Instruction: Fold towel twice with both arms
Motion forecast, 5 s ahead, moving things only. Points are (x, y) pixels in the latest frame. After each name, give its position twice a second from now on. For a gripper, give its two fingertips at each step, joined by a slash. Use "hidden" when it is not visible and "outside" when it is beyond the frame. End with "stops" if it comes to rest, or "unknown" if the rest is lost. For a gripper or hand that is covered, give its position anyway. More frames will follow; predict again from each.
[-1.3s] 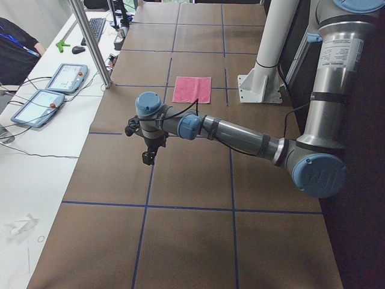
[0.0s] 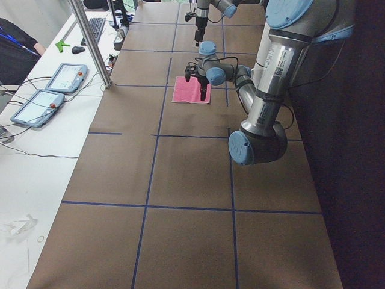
left gripper: (202, 101)/(203, 99) (205, 101)/(207, 100) (208, 101)/(210, 100) (209, 102)/(212, 100) (210, 103)/(212, 101) (210, 104)/(212, 102) (210, 103)/(212, 102) stops
right gripper: (196, 46)/(199, 46) (199, 53)/(202, 54) (203, 61)/(205, 62) (205, 66)/(208, 67) (205, 66)/(208, 67) (205, 66)/(208, 67) (206, 68)/(208, 69) (206, 70)/(209, 70) (207, 72)/(209, 72) (208, 74)/(210, 75) (208, 77)/(210, 77)

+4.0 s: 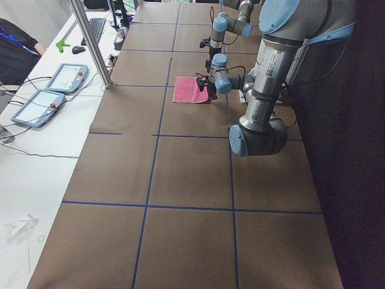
pink and grey towel: (192, 90) (192, 90) (192, 90) (194, 88) (197, 86) (199, 85) (198, 87) (196, 89) stops
left gripper: (209, 101)/(211, 100) (209, 101)/(211, 100) (209, 101)/(211, 100) (211, 95)/(213, 95) (214, 88)/(216, 87) (214, 84)/(216, 83) (208, 87)/(210, 87) (202, 91)/(204, 90) (194, 95)/(196, 94) (184, 99)/(186, 97) (187, 101)/(190, 99)
right gripper: (207, 72)/(209, 72) (208, 74)/(210, 75) (208, 77)/(210, 77) (210, 73)/(212, 74) (211, 66)/(213, 67) (210, 62)/(212, 63) (203, 66)/(205, 66) (196, 69)/(198, 70) (189, 72)/(191, 72) (181, 73)/(183, 74) (175, 62)/(177, 63)

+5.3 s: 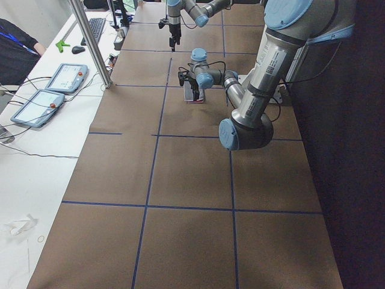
pink and grey towel: (194, 90) (194, 90) (194, 90) (194, 90) (194, 90) (193, 89) (192, 86) (190, 82) (188, 80) stops
left gripper: (194, 101)/(197, 99) (200, 102)/(202, 100) (202, 102)/(204, 100) (202, 101)/(204, 100) (202, 101)/(203, 101) (203, 94)/(205, 94) (203, 85)/(205, 85) (197, 76)/(198, 75) (190, 70)/(192, 69) (182, 73)/(184, 72) (180, 70)/(182, 70)
right gripper: (172, 51)/(174, 51) (173, 45)/(175, 45) (174, 43)/(176, 43) (174, 43)/(176, 43) (174, 43)/(176, 43) (174, 43)/(176, 43) (174, 43)/(177, 43) (174, 41)/(177, 41) (174, 40)/(177, 40) (174, 40)/(177, 40) (173, 37)/(175, 37)

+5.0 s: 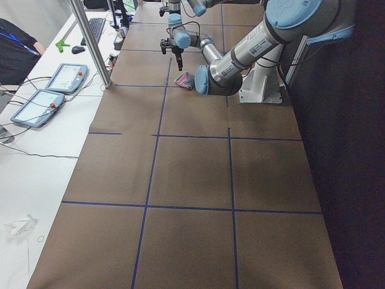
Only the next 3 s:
left gripper: (180, 70)/(182, 70) (163, 91)/(167, 92) (146, 112)/(152, 115) (146, 154)/(152, 156) (147, 196)/(153, 197) (157, 205)/(163, 205) (167, 214)/(172, 214)

